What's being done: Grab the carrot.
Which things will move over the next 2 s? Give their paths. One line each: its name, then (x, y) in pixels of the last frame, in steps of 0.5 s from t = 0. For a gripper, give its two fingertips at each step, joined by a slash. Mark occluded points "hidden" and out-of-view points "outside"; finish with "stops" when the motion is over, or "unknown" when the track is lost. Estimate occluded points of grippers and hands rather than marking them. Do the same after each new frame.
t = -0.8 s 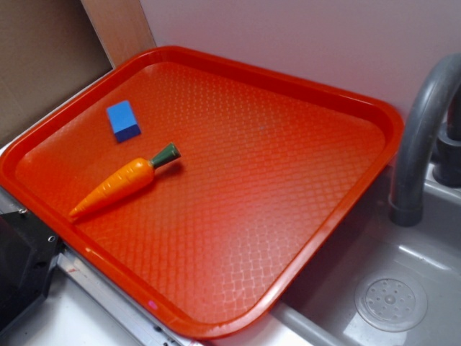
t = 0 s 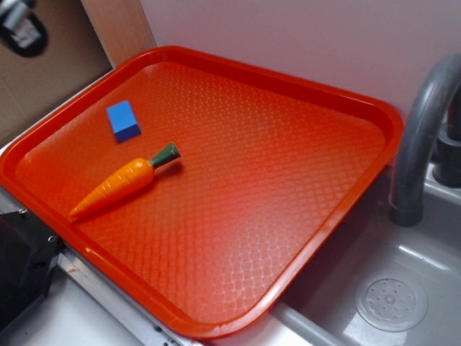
robot's right gripper: (24, 28)/(49, 43) (117, 96)/(138, 121) (148, 134)/(167, 166) (148, 156)/(165, 189) (151, 166)/(162, 192)

